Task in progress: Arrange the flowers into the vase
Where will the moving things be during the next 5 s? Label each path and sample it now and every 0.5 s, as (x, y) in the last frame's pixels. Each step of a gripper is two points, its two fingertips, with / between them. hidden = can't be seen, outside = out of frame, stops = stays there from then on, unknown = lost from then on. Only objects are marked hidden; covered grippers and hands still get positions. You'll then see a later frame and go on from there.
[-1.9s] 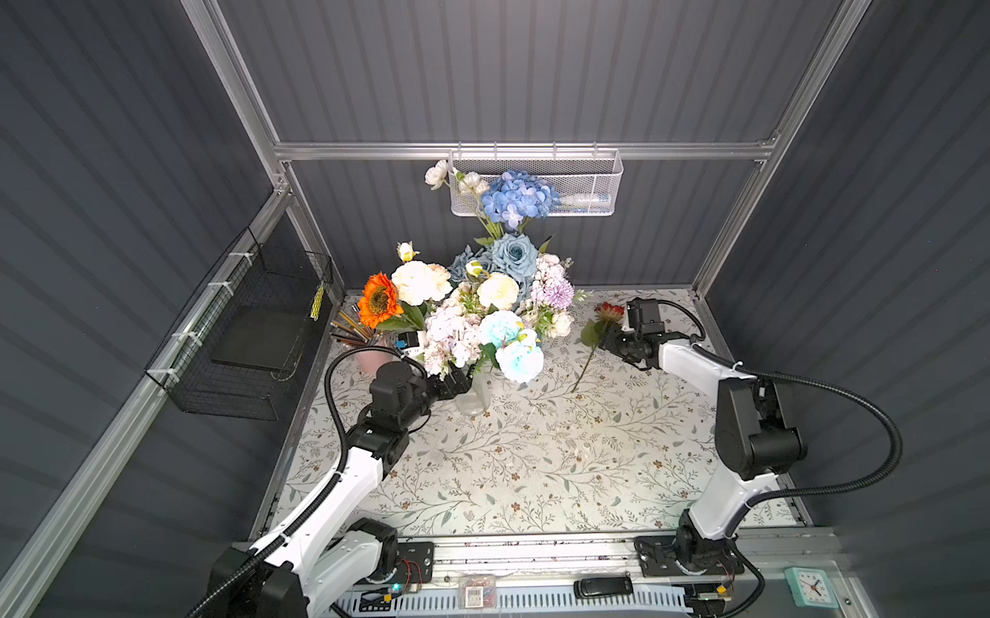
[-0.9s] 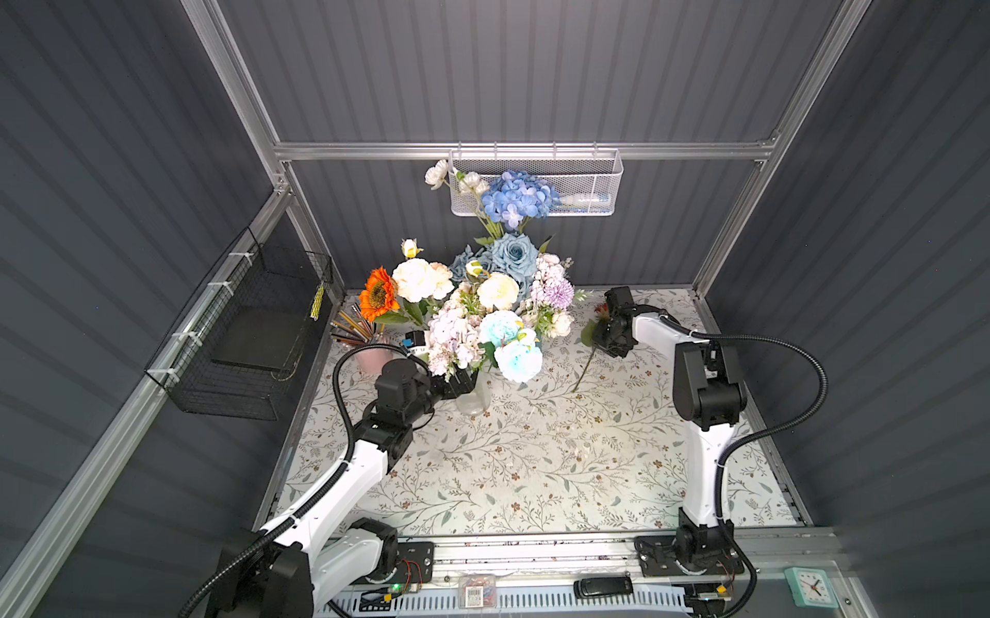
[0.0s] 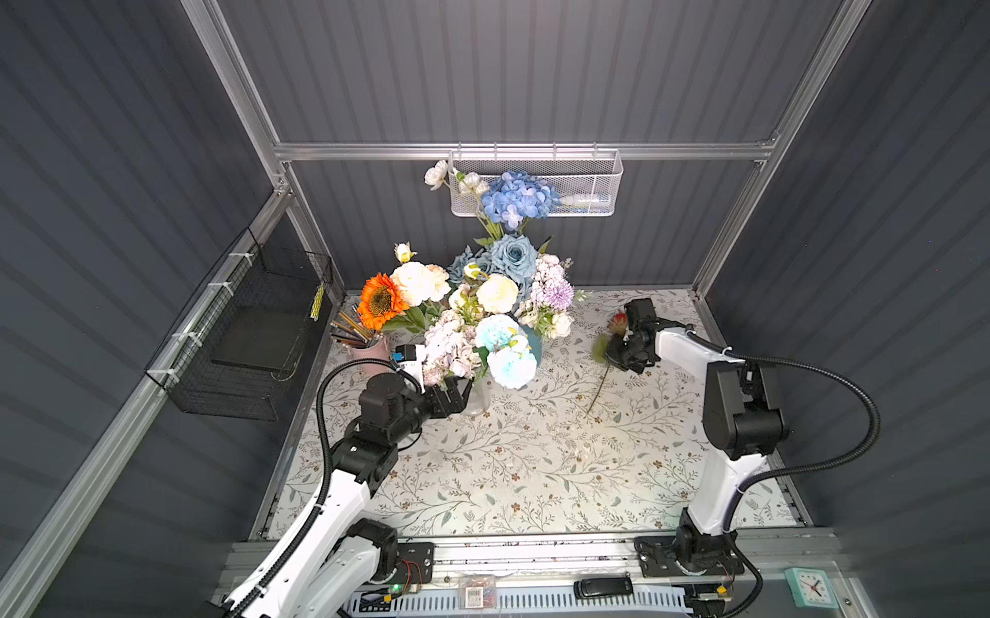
red sunflower with stem: (609, 349) (606, 402) (601, 401) (600, 401) (604, 392) (608, 366) (599, 337) (588, 336) (584, 340) stops
robot's left gripper: (442, 381)/(473, 377) (438, 391)/(469, 386) (431, 406)/(464, 400) (420, 416)/(455, 408) (417, 425)/(452, 412) (445, 375)/(476, 375) (446, 340)/(477, 344) (432, 359)/(468, 365) (434, 405)/(467, 408) (439, 397)/(471, 398) (437, 359)/(471, 363)
robot's right gripper: (610, 362)/(611, 363) (610, 413)/(611, 414) (602, 406)/(616, 411) (599, 400)/(609, 404) (606, 399)/(608, 399) (605, 369)/(606, 370) (593, 345)/(594, 345) (584, 344)/(585, 344) (578, 350)/(579, 350) stops

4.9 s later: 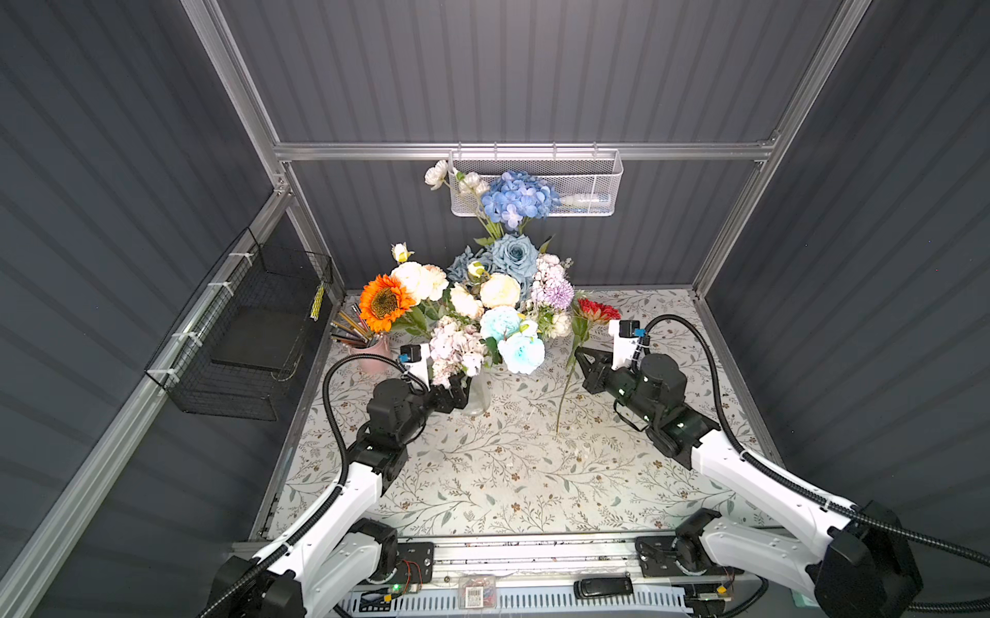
red sunflower with stem: (583, 340) (566, 347) (550, 365) (517, 373) (490, 368) (485, 366) (487, 367) (491, 369) (489, 370) (484, 365) (484, 363)
robot's left gripper: (437, 366)/(471, 370) (436, 347)/(471, 351) (435, 342)/(471, 346) (435, 341)/(471, 344) (434, 340)/(470, 344) (434, 341)/(470, 344) (431, 334)/(468, 337) stops
robot's right gripper: (575, 349)/(577, 349) (558, 362)/(559, 361) (530, 367)/(532, 365) (491, 366)/(492, 363) (475, 360)/(476, 358) stops

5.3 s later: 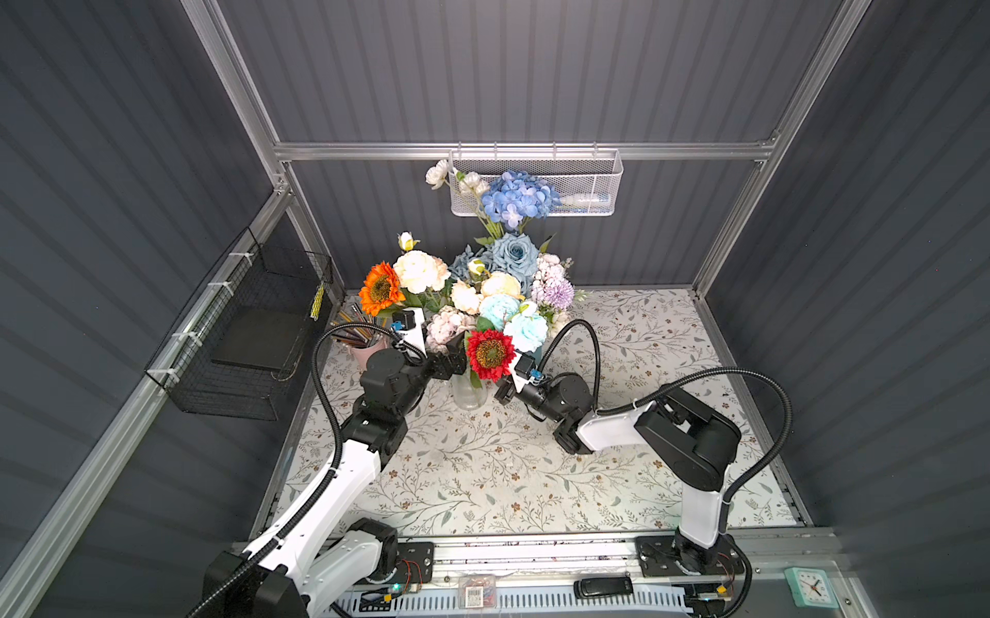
red sunflower with stem: (486, 363) (484, 362) (483, 365) (481, 365) (481, 365) (480, 365) (481, 368) (509, 388) (548, 398) (575, 415) (602, 423)
clear glass vase: (467, 385) (467, 385) (466, 385) (467, 385) (467, 384) (466, 383) (470, 385) (497, 399) (534, 406) (561, 421) (586, 428)
orange, white, pink and aqua bouquet: (453, 311) (451, 312) (450, 312) (450, 312) (450, 312) (449, 311) (453, 314) (480, 335) (525, 347) (554, 363) (583, 368)
robot's left gripper: (428, 330)/(466, 332) (428, 330)/(466, 333) (427, 330)/(465, 332) (416, 342)/(455, 342) (396, 366)/(437, 362) (400, 374)/(439, 369) (400, 375)/(439, 370) (399, 373)/(438, 366) (409, 375)/(447, 368) (418, 368)/(454, 362) (422, 366)/(457, 360)
robot's right gripper: (476, 358)/(477, 356) (473, 358)/(474, 356) (479, 393)/(488, 378) (477, 399)/(492, 375) (455, 380)/(478, 352) (447, 371)/(471, 346) (453, 370)/(472, 351) (475, 388)/(494, 367) (512, 393)/(534, 374) (533, 406)/(556, 387) (560, 411)/(585, 392)

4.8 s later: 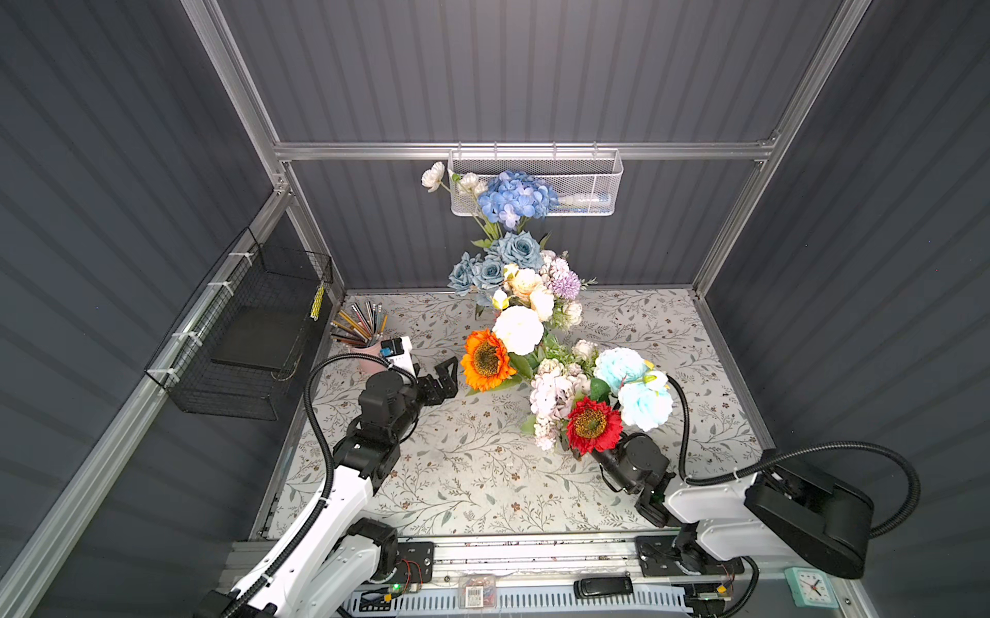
red sunflower with stem: (589, 426) (620, 419) (633, 358) (615, 335) stops
clear glass vase: (574, 431) (605, 423) (616, 379) (595, 359) stops
orange, white, pink and aqua bouquet: (566, 374) (609, 360) (634, 306) (618, 290) stops
robot's left gripper: (420, 366)/(456, 360) (426, 365)/(461, 360) (426, 364)/(461, 359) (422, 365)/(458, 360) (422, 365)/(458, 361) (421, 366)/(457, 361) (410, 373)/(448, 365) (379, 373)/(420, 365) (364, 391)/(403, 382) (384, 379)/(421, 376) (385, 376)/(422, 374)
robot's right gripper: (550, 413)/(574, 394) (585, 400)/(612, 387) (604, 361)/(630, 355) (588, 333)/(613, 326) (584, 330)/(619, 322) (598, 351)/(632, 347) (622, 351)/(658, 358) (644, 354)/(683, 364) (646, 369)/(684, 373) stops

